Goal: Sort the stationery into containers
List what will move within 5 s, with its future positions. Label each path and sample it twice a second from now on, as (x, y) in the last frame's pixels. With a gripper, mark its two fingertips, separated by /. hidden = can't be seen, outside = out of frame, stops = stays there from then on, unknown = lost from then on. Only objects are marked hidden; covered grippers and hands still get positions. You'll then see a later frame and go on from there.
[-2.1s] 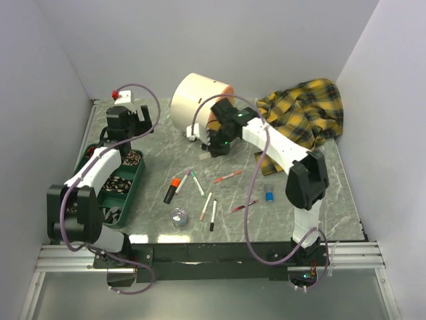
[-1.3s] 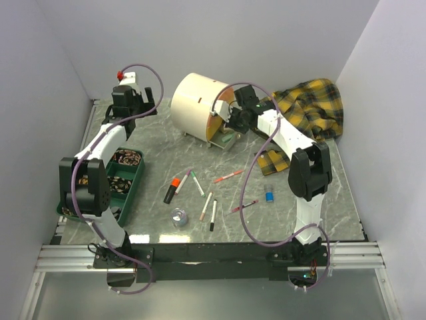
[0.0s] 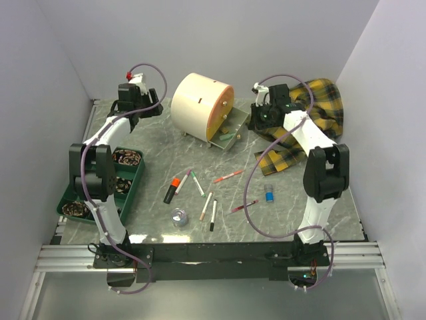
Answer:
robot's left gripper: (149, 110)/(162, 108) (155, 112)/(170, 111) (158, 111)/(173, 110) (158, 110)/(173, 109) (157, 110)/(173, 109) (157, 109)/(173, 109) (157, 110)/(173, 109) (157, 113)/(173, 112) (157, 112)/(173, 112) (157, 112)/(173, 112) (150, 116)/(166, 113)
robot's right gripper: (248, 128)/(248, 128) (241, 125)/(241, 125) (240, 130)/(240, 130) (237, 127)/(237, 127) (234, 129)/(234, 129) (238, 128)/(238, 128) (240, 133)/(240, 133) (236, 128)/(236, 128) (224, 127)/(224, 127) (230, 130)/(230, 130) (233, 125)/(233, 125)

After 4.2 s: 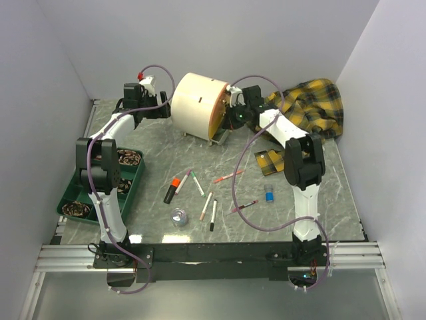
robot's right gripper: (223, 128)/(223, 128) (240, 126)/(240, 126) (231, 122)/(231, 122) (231, 126)/(231, 126) (222, 120)/(222, 120) (226, 126)/(229, 131) (230, 112)/(232, 116) (228, 111)/(229, 115) (224, 112)/(226, 116) (222, 110)/(224, 114) (221, 112)/(223, 115)

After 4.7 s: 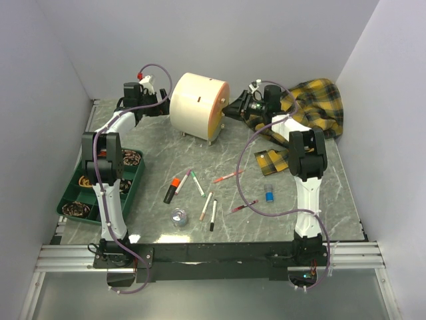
yellow drawer: (218, 115) (221, 116) (224, 116) (228, 118) (232, 119) stops
small blue and grey cylinder: (269, 193) (269, 193) (269, 193) (269, 193) (269, 193) (269, 193) (269, 194) (268, 194) (265, 194) (260, 155) (247, 117)
robot's left gripper: (162, 110)/(177, 109) (162, 111)/(177, 110) (161, 111)/(176, 110) (159, 111)/(175, 110) (156, 110)/(173, 110) (143, 111)/(161, 110) (129, 98)/(149, 96) (122, 104)/(142, 101) (120, 109)/(139, 105) (123, 107)/(142, 103) (132, 103)/(151, 100)
robot's right gripper: (222, 110)/(224, 114) (221, 113)/(222, 115) (228, 116)/(229, 118) (241, 120)/(242, 122) (247, 120)/(250, 125) (265, 137)/(275, 139) (264, 184)/(276, 182) (262, 190)/(272, 189) (261, 193)/(267, 192) (257, 154)/(263, 152) (244, 112)/(249, 112)

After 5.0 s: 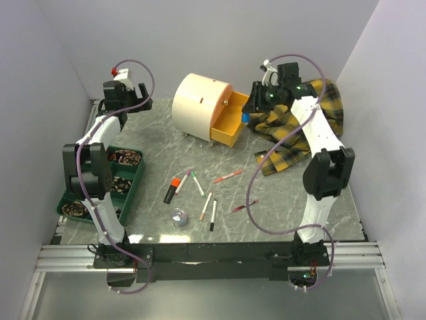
small blue and grey cylinder: (246, 115) (239, 110) (231, 111) (224, 118) hidden hidden hidden hidden hidden hidden hidden
robot's left gripper: (132, 103)/(151, 101) (133, 104)/(152, 102) (135, 104)/(154, 102) (132, 104)/(152, 102) (125, 109)/(144, 106) (125, 115)/(145, 113) (128, 118)/(148, 117) (124, 121)/(145, 119) (124, 123)/(145, 121) stops
robot's right gripper: (243, 111)/(248, 111) (235, 103)/(240, 104) (231, 104)/(238, 105) (231, 119)/(238, 115) (210, 170)/(207, 152) (182, 192)/(170, 176) (185, 206)/(172, 192) (186, 220)/(172, 207) (185, 221)/(172, 210) stops

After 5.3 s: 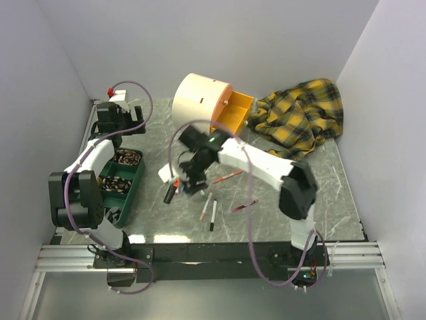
clear round jar of paper clips: (188, 189) (222, 126) (228, 121) (231, 119) (230, 120) (230, 122) (230, 123) (232, 123) (233, 123) stops
robot's left gripper: (123, 124)/(144, 123) (123, 114)/(144, 113) (124, 113)/(145, 112) (125, 112)/(145, 110) (127, 112)/(146, 111) (129, 110)/(148, 109) (135, 107)/(153, 106) (159, 100)/(170, 100) (172, 104)/(179, 105) (172, 105)/(180, 105) (166, 105)/(175, 104)
robot's right gripper: (190, 195)/(182, 183) (222, 132)/(221, 116) (229, 124)/(231, 111) (227, 124)/(230, 113) (225, 121)/(230, 110) (227, 122)/(234, 109) (249, 111)/(249, 111) (254, 115)/(254, 115) (245, 114)/(245, 114) (241, 114)/(241, 114) (259, 110)/(259, 110)

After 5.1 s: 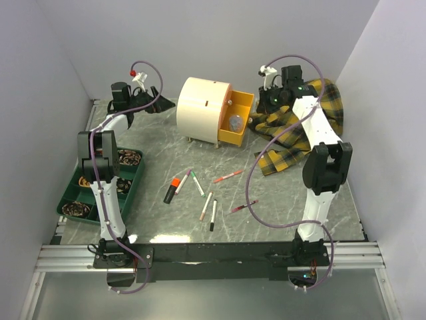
yellow drawer: (236, 118) (234, 118) (228, 117) (224, 118) stops
robot's left gripper: (166, 105)/(175, 105) (170, 105)/(179, 106) (172, 107)/(180, 107) (172, 106)/(180, 107) (170, 108)/(179, 109) (169, 110)/(178, 110) stops
robot's right gripper: (258, 111)/(258, 111) (249, 115)/(249, 115) (236, 116)/(236, 116) (226, 117)/(226, 117) (244, 125)/(249, 126) (242, 104)/(243, 108) (240, 99)/(241, 104) (229, 98)/(230, 103) (227, 102)/(228, 107) (225, 103)/(226, 105) (239, 106)/(240, 108)

